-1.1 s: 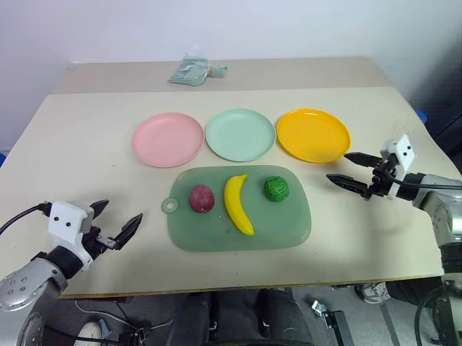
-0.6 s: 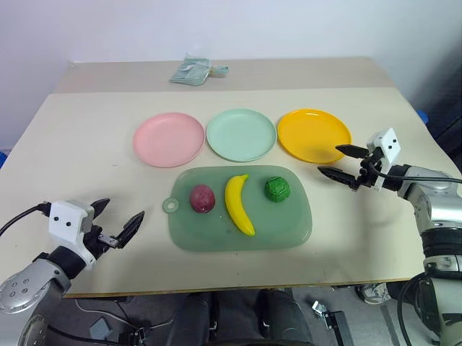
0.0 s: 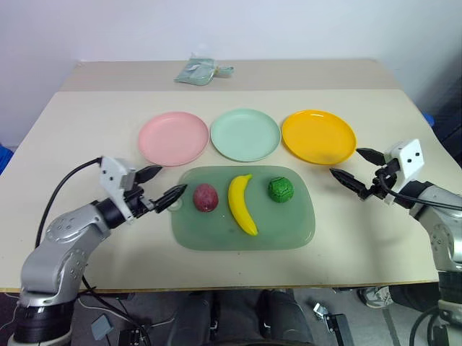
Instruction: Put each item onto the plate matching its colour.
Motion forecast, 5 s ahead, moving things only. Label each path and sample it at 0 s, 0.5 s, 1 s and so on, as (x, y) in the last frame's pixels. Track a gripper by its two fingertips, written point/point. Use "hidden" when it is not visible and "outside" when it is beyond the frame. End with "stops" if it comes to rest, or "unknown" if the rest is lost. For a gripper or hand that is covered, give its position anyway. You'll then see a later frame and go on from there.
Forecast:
dark red round fruit: (206, 197) (206, 197) (198, 182) (165, 136) (161, 138) (166, 138) (164, 140) stops
yellow banana: (240, 205) (240, 205) (240, 205) (240, 205) (240, 205) (240, 204) (238, 203) (221, 182) (256, 153) (304, 140) (314, 138)
left gripper: (162, 167)/(188, 185) (200, 180)/(216, 205) (193, 172)/(207, 187) (158, 130)/(176, 132) (149, 136)/(174, 137) (162, 174)/(184, 199) (173, 195)/(193, 222) (173, 195)/(193, 222) (182, 194)/(202, 222) (193, 193)/(212, 221) (197, 191)/(216, 221)
right gripper: (356, 149)/(329, 169) (329, 179)/(311, 207) (324, 181)/(305, 210) (308, 166)/(288, 193) (286, 169)/(266, 195) (244, 175)/(225, 200) (239, 190)/(225, 211) (232, 184)/(221, 198) (257, 147)/(240, 164) (290, 120)/(268, 143) (281, 155)/(269, 179)

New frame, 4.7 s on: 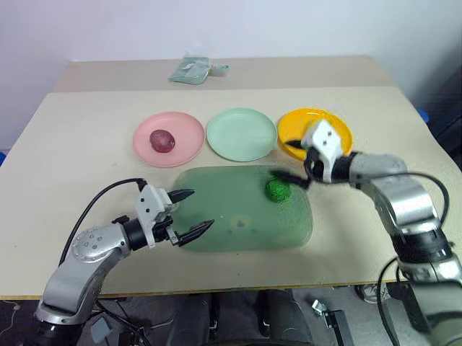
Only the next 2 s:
green round vegetable: (279, 189) (274, 183) (255, 159) (241, 152) (226, 145)
left gripper: (195, 191)/(214, 220) (198, 192)/(217, 221) (181, 192)/(203, 218) (140, 193)/(169, 213) (100, 195)/(135, 208)
right gripper: (285, 143)/(269, 172) (279, 163)/(268, 183) (275, 155)/(264, 171) (295, 152)/(281, 172) (314, 149)/(298, 172)

